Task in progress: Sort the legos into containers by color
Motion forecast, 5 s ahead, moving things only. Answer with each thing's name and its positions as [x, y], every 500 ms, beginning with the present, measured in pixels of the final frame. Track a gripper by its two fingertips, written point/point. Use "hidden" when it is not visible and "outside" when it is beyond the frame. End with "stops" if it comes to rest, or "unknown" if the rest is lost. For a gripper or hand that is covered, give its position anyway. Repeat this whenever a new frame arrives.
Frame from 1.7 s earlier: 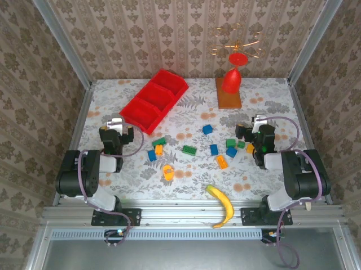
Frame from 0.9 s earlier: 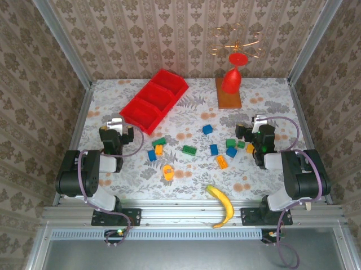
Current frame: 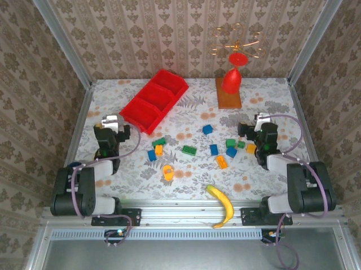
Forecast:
red three-compartment bin: [154, 101] [154, 101] [154, 101] [155, 101] [159, 103] [168, 107] [174, 110] stops
robot's left gripper: [103, 124]/[123, 123] [111, 104]/[132, 99] [137, 105]/[155, 100] [144, 107]/[158, 103] [147, 106]/[154, 105] [154, 117]/[159, 117] [161, 120]/[165, 119] [159, 118]/[166, 118] [152, 109]/[165, 109] [149, 143]/[170, 145] [157, 161]/[174, 165]
robot's right gripper: [243, 123]/[263, 123] [253, 119]/[274, 123] [255, 117]/[276, 122] [253, 125]/[274, 130] [250, 126]/[270, 132] [245, 129]/[265, 135] [243, 130]/[263, 137] [242, 131]/[262, 138] [243, 130]/[263, 138] stops

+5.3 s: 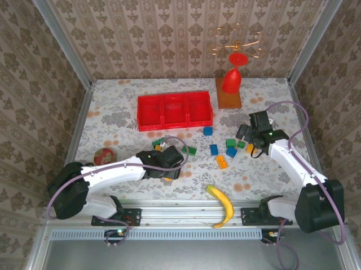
rounded orange lego: [168, 173] [168, 173] hidden [167, 172] [165, 171] hidden hidden hidden [151, 118] hidden hidden
robot's left gripper: [160, 166]/[175, 170] [161, 171]/[177, 175] [161, 171]/[175, 175] [159, 169]/[171, 171] [158, 168]/[168, 170] [162, 158]/[172, 160] [149, 126]/[159, 126] [142, 112]/[151, 112] [142, 109]/[154, 110] [139, 106]/[154, 106] [127, 112]/[148, 111]
robot's right gripper: [243, 133]/[263, 141] [243, 134]/[262, 142] [242, 134]/[262, 142] [240, 136]/[260, 143] [239, 136]/[259, 143] [238, 136]/[257, 143] [233, 136]/[253, 141] [218, 138]/[239, 141] [198, 143]/[218, 142] [185, 148]/[204, 144] [181, 150]/[197, 143]

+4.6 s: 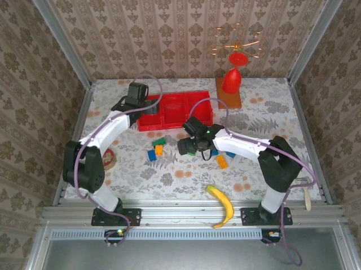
robot's left gripper: [136, 104]/[154, 104] [125, 116]/[146, 115] [119, 126]/[140, 123] [118, 129]/[139, 125] [116, 130]/[137, 126] [114, 132]/[134, 127] [114, 135]/[134, 130] [116, 136]/[136, 131] stops
robot's right gripper: [184, 148]/[202, 144] [180, 150]/[196, 144] [182, 155]/[195, 148] [180, 160]/[190, 154] [182, 157]/[186, 154] [183, 151]/[187, 149] [173, 121]/[178, 119] [171, 111]/[176, 110] [170, 111]/[175, 109] [168, 111]/[177, 107] [172, 109]/[183, 105]

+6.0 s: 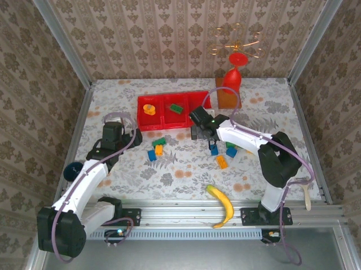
robot's left gripper: [117, 138]/[136, 133] [117, 139]/[137, 134] [117, 139]/[137, 134] [117, 139]/[137, 134] [117, 139]/[137, 134] [117, 139]/[136, 134] [117, 139]/[136, 134] [117, 139]/[137, 134] [119, 139]/[138, 134] [123, 140]/[142, 135] [137, 144]/[155, 142]
robot's right gripper: [198, 133]/[218, 132] [199, 132]/[219, 132] [201, 130]/[217, 130] [203, 132]/[215, 132] [205, 132]/[213, 132] [206, 129]/[214, 129] [197, 114]/[205, 114] [193, 112]/[204, 111] [193, 115]/[206, 113] [194, 116]/[210, 114] [202, 123]/[222, 124]

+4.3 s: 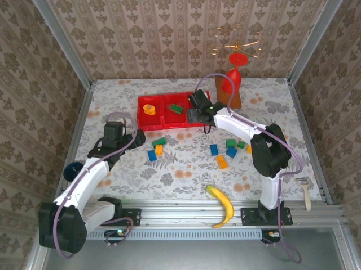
robot's left gripper: [121, 139]/[140, 134] [131, 141]/[148, 138] [145, 144]/[161, 144] [154, 143]/[167, 144] [155, 146]/[165, 147] [155, 147]/[165, 149] [157, 148]/[165, 149] [159, 148]/[167, 149] [162, 148]/[167, 148] [158, 135]/[164, 135] [144, 121]/[150, 121]
robot's right gripper: [193, 116]/[207, 114] [197, 119]/[217, 119] [207, 126]/[228, 127] [210, 128]/[231, 131] [212, 130]/[232, 133] [212, 130]/[232, 133] [212, 130]/[232, 133] [212, 130]/[232, 133] [212, 129]/[233, 132] [214, 129]/[234, 133] [205, 132]/[226, 135]

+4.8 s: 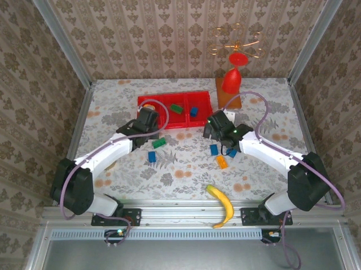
robot's left gripper: [147, 128]/[154, 128] [141, 114]/[147, 113] [146, 113]/[152, 113] [145, 112]/[153, 111] [137, 108]/[151, 107] [117, 122]/[138, 117] [105, 132]/[125, 124] [104, 135]/[123, 126] stops
robot's right gripper: [210, 130]/[231, 133] [195, 135]/[215, 137] [187, 139]/[208, 139] [180, 141]/[200, 140] [164, 143]/[184, 140] [154, 146]/[173, 140] [152, 147]/[170, 139] [153, 144]/[168, 138] [156, 146]/[167, 141] [159, 140]/[170, 135] [170, 119]/[182, 115]

